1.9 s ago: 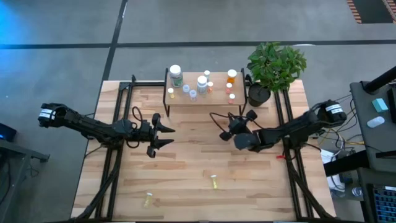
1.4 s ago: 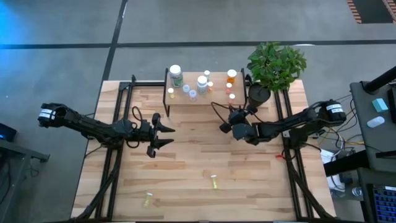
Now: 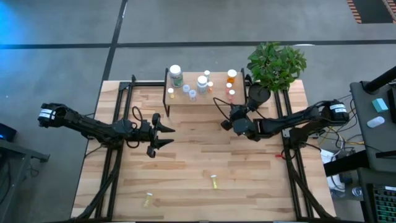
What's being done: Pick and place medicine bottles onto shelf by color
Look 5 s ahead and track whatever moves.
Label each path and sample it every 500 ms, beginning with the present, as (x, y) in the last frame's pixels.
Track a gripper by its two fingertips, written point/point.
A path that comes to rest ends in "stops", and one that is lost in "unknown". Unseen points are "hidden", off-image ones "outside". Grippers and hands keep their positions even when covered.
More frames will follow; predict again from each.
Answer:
yellow pill bottle with white cap: (214, 181) (214, 181) (214, 181) hidden hidden hidden hidden hidden (202, 138) (209, 118) (214, 112)
robot's right gripper: (230, 104)/(230, 104) (221, 123)/(222, 121) (211, 152)/(215, 145) (214, 175)/(220, 168) (213, 180)/(219, 174) (215, 184)/(220, 179) (219, 181)/(221, 178) (206, 165)/(208, 162) (197, 138)/(198, 135) (207, 119)/(209, 116) (211, 113)/(214, 110)

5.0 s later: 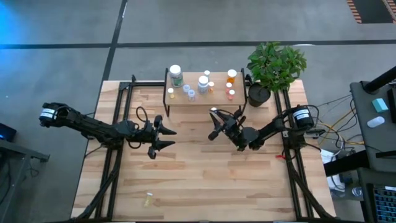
yellow pill bottle with white cap: (214, 112) (216, 101) (218, 95) (220, 92) (220, 92) (219, 92) (219, 92) (219, 92) (219, 91) stops
robot's right gripper: (211, 113)/(214, 110) (213, 101)/(216, 99) (215, 95)/(219, 93) (216, 92)/(220, 91) (215, 94)/(221, 91) (215, 98)/(222, 95) (215, 99)/(220, 97) (219, 98)/(219, 98) (219, 95)/(219, 95) (218, 93)/(218, 93) (219, 91)/(219, 91)

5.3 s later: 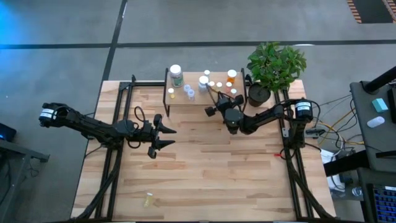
yellow pill bottle with white cap: (148, 199) (148, 199) (148, 199) (148, 199) (148, 199) (148, 199) (148, 199) (148, 199) (148, 199) (149, 191) (159, 167)
robot's left gripper: (176, 133)/(175, 141) (177, 133)/(175, 141) (180, 135)/(179, 143) (179, 140)/(178, 147) (167, 158)/(166, 163) (154, 174)/(154, 176) (150, 190)/(150, 192) (148, 200)/(148, 207) (146, 203)/(149, 209) (144, 198)/(148, 203) (152, 191)/(155, 197)
robot's right gripper: (218, 92)/(218, 92) (213, 113)/(213, 113) (224, 136)/(224, 136) (227, 137)/(227, 137) (229, 139)/(229, 137) (227, 156)/(225, 151) (228, 165)/(226, 160) (227, 166)/(225, 161) (227, 166)/(225, 161) (227, 165)/(225, 160) (223, 163)/(222, 158)

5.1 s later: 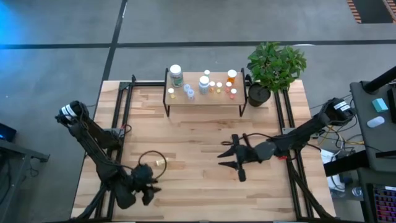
yellow pill bottle with white cap: (161, 162) (161, 164) (161, 164) (158, 164) (159, 165) (169, 159) (176, 147) (177, 145) stops
robot's left gripper: (157, 184)/(160, 191) (156, 162)/(158, 170) (156, 160)/(158, 167) (159, 161)/(161, 168) (160, 163)/(161, 166) (165, 159)/(166, 163) (172, 147)/(173, 151) (174, 145)/(175, 149) stops
robot's right gripper: (219, 164)/(218, 158) (213, 166)/(212, 160) (212, 166)/(212, 160) (211, 162)/(210, 157) (210, 160)/(209, 154) (205, 159)/(205, 154) (189, 159)/(189, 148) (182, 151)/(182, 141) (178, 147)/(177, 139) (178, 144)/(177, 139) (178, 144)/(178, 140)

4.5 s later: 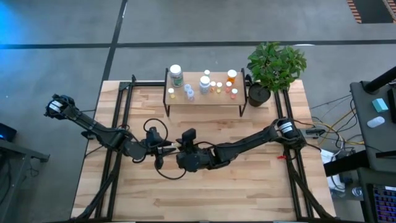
yellow pill bottle with white cap: (178, 145) (178, 144) (182, 142) (187, 139) (207, 119) (215, 110) (210, 116) (204, 122) (204, 125) stops
robot's left gripper: (174, 144)/(175, 148) (174, 144)/(175, 148) (173, 140)/(176, 148) (171, 134)/(173, 144) (171, 132)/(173, 143) (169, 130)/(171, 141) (169, 128)/(171, 138) (182, 122)/(184, 132) (200, 119)/(202, 129) (204, 120)/(206, 129) (205, 120)/(208, 127)
robot's right gripper: (178, 144)/(177, 139) (178, 144)/(178, 140) (179, 143)/(179, 140) (184, 140)/(185, 136) (204, 121)/(206, 117) (213, 110)/(216, 106) (203, 114)/(204, 111) (202, 124)/(202, 121) (201, 128)/(202, 124) stops

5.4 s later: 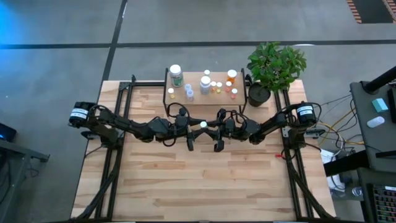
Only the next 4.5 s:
yellow pill bottle with white cap: (204, 126) (204, 126) (204, 126) (204, 126) (204, 126) (203, 126) (203, 125) (203, 122) (204, 113) (203, 103)
robot's left gripper: (205, 120)/(207, 127) (205, 120)/(207, 127) (205, 120)/(207, 126) (204, 118)/(207, 126) (204, 117)/(207, 126) (204, 116)/(207, 125) (205, 119)/(206, 124) (204, 117)/(206, 122) (206, 110)/(207, 114) (202, 97)/(205, 100)
robot's right gripper: (201, 128)/(201, 124) (201, 128)/(201, 125) (201, 128)/(201, 125) (201, 128)/(201, 125) (201, 128)/(201, 125) (201, 128)/(201, 125) (201, 128)/(201, 125) (200, 130)/(202, 121) (212, 129)/(216, 118) (219, 131)/(223, 120)

